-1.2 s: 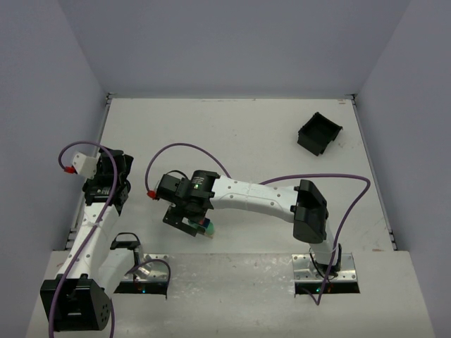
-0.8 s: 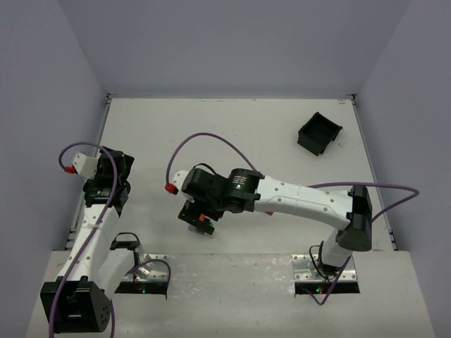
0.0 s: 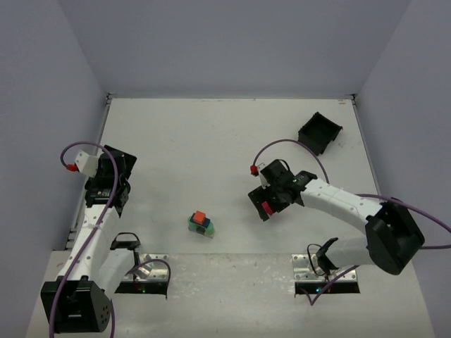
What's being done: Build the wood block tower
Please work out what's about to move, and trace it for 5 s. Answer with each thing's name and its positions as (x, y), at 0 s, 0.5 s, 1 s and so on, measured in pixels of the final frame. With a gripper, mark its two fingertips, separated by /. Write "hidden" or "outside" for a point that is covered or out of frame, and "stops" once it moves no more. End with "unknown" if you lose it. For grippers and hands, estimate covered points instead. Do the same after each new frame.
red triangular roof block: (268, 207) (268, 207) (268, 207) (263, 204) (254, 200) (210, 199) hidden hidden hidden hidden hidden
robot's right gripper: (260, 216)/(280, 205) (257, 213)/(273, 204) (259, 211)/(270, 205) (262, 211)/(267, 208) (252, 201)/(257, 197) (208, 202)/(212, 196) (202, 215)/(205, 209) (199, 217)/(202, 211) stops

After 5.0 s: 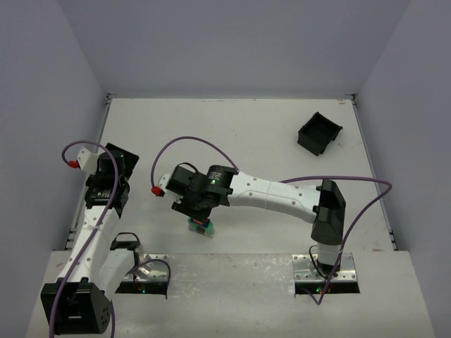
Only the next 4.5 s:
robot's right gripper: (197, 218)/(200, 211) (195, 219)/(199, 211) (196, 219)/(200, 211) (195, 221)/(201, 211) (194, 220)/(201, 208) (194, 219)/(201, 207) (193, 219)/(201, 205) (183, 223)/(195, 198) (240, 177)/(262, 168) (282, 189)/(304, 194)

